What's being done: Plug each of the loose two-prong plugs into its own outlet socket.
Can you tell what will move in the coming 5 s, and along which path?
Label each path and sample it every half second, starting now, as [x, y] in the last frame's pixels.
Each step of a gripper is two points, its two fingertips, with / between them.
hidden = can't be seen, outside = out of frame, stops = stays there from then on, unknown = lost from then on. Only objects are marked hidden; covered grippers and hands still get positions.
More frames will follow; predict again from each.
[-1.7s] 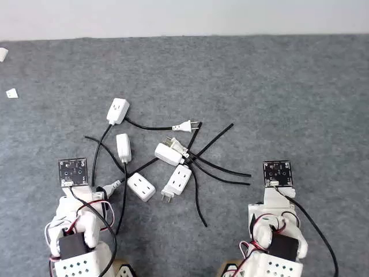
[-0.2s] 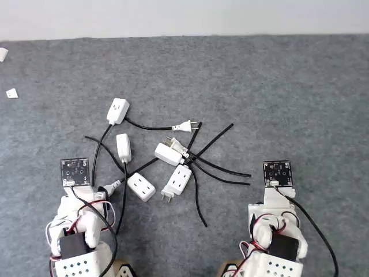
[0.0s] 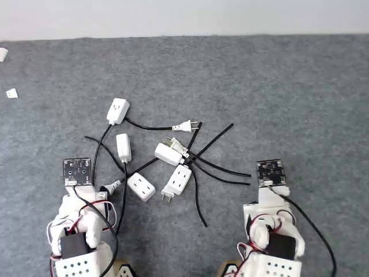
left gripper: [97, 189]/[103, 186] [102, 190]/[107, 189] [94, 175]/[99, 173] [92, 168]/[97, 167] [94, 168]/[111, 163] [98, 168]/[130, 157] [112, 182]/[144, 168] [127, 196]/[157, 186] [127, 195]/[160, 187] [122, 185]/[159, 178] [122, 177]/[160, 167]
right gripper: [259, 203]/[254, 203] [263, 204]/[258, 203] [276, 193]/[271, 191] [276, 185]/[270, 184] [276, 181]/[269, 180] [276, 177]/[267, 176] [255, 184]/[246, 185] [254, 186]/[244, 188] stops

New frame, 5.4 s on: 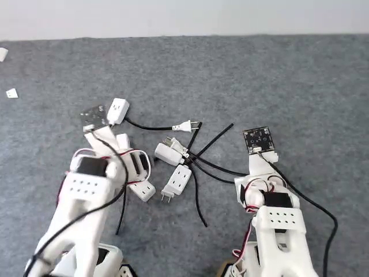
white outlet socket: [123, 148] hidden hidden [134, 142] [171, 147] [137, 109] [130, 103] stops
white outlet socket: [169, 155] [169, 155] [169, 155] [169, 155] [177, 155] [174, 154] stops
white two-prong plug with black cord: [191, 159] [191, 159] [191, 159] [191, 159] [195, 157] [197, 151] [195, 154] stops
white two-prong plug with black cord: [191, 154] [191, 154] [191, 154] [191, 154] [194, 152] [201, 137] stops
left gripper: [121, 177]/[158, 159] [128, 200]/[167, 186] [133, 196]/[170, 182] [138, 182]/[152, 178] [158, 187]/[168, 186] [137, 158]/[145, 157] [140, 177]/[148, 175] [141, 184]/[151, 182] [137, 180]/[153, 180] [133, 177]/[154, 178] [120, 177]/[141, 173]

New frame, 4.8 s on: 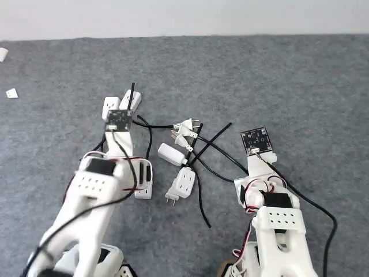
white two-prong plug with black cord: [195, 154] [195, 154] [195, 154] [195, 154] [195, 154] [195, 154] [197, 152] [216, 152] [265, 172] [285, 183] [279, 180]
left gripper: [129, 175]/[151, 172] [106, 180]/[125, 174] [99, 189]/[107, 184] [99, 188]/[107, 184] [100, 187]/[107, 184] [100, 187]/[107, 184] [100, 186]/[107, 182] stops
right gripper: [255, 186]/[246, 188] [254, 187]/[245, 189] [246, 189]/[239, 195] [242, 183]/[233, 195] [240, 176]/[231, 190] [242, 175]/[235, 185] [246, 173]/[241, 180] [259, 168]/[255, 173] [287, 159]/[281, 161] [293, 143]/[287, 143] [285, 133]/[279, 134]

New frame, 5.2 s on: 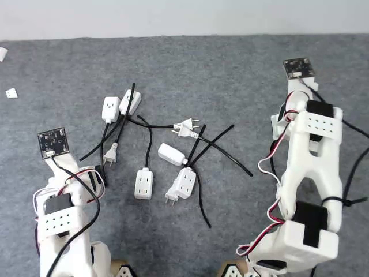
white two-prong plug with black cord: [277, 179] [268, 187] [263, 189] [262, 189] [262, 189] [261, 188] [263, 189] stops
left gripper: [100, 184]/[107, 179] [99, 177]/[106, 173] [99, 175]/[106, 171] [99, 173]/[106, 169] stops
right gripper: [283, 132]/[277, 133] [283, 164]/[272, 167] [281, 180]/[268, 186] [275, 190]/[262, 199] [280, 196]/[268, 205] [280, 197]/[269, 206] [278, 199]/[268, 209] [281, 199]/[272, 208] [280, 195]/[271, 204] stops

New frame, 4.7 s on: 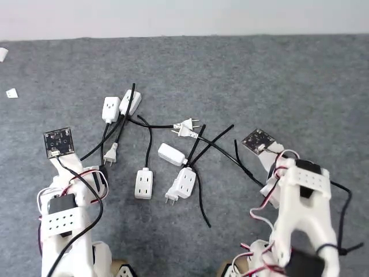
white two-prong plug with black cord: [265, 188] [265, 188] [265, 188] [265, 188] [265, 188] [265, 188] [263, 187] [262, 188] [248, 184] [213, 175] [178, 165]
left gripper: [99, 173]/[105, 168] [99, 173]/[105, 168] [99, 173]/[105, 168] [99, 173]/[105, 168] [99, 173]/[105, 168] [99, 173]/[105, 168] [99, 173]/[105, 168] [99, 173]/[105, 168] [102, 175]/[109, 172] [109, 183]/[118, 181] [117, 190]/[126, 189]
right gripper: [280, 192]/[271, 202] [280, 193]/[272, 203] [280, 193]/[272, 203] [280, 193]/[272, 203] [279, 193]/[272, 202] [278, 192]/[270, 201] [275, 191]/[268, 199] [274, 192]/[268, 200] [263, 192]/[257, 200] [235, 192]/[229, 200] [207, 193]/[201, 200]

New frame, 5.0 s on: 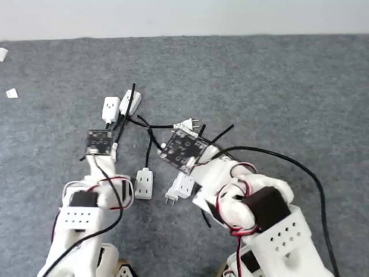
white outlet socket: [144, 184] [149, 184] stops
white two-prong plug with black cord: [178, 165] hidden hidden hidden hidden hidden hidden [152, 159] [149, 159] [147, 160] [150, 164]
left gripper: [117, 190]/[126, 189] [130, 194]/[138, 196] [135, 198]/[143, 202] [135, 200]/[143, 205] [137, 200]/[145, 205] [133, 195]/[141, 199] [119, 184]/[128, 184] [106, 172]/[114, 170] [104, 168]/[111, 166] stops
right gripper: [207, 193]/[201, 200] [182, 180]/[176, 187] [172, 173]/[166, 181] [171, 171]/[164, 178] [170, 169]/[163, 175] [168, 167]/[161, 174] [162, 166]/[154, 172] [156, 164]/[148, 170] [151, 165]/[143, 171] [150, 166]/[142, 171] [152, 170]/[144, 176]

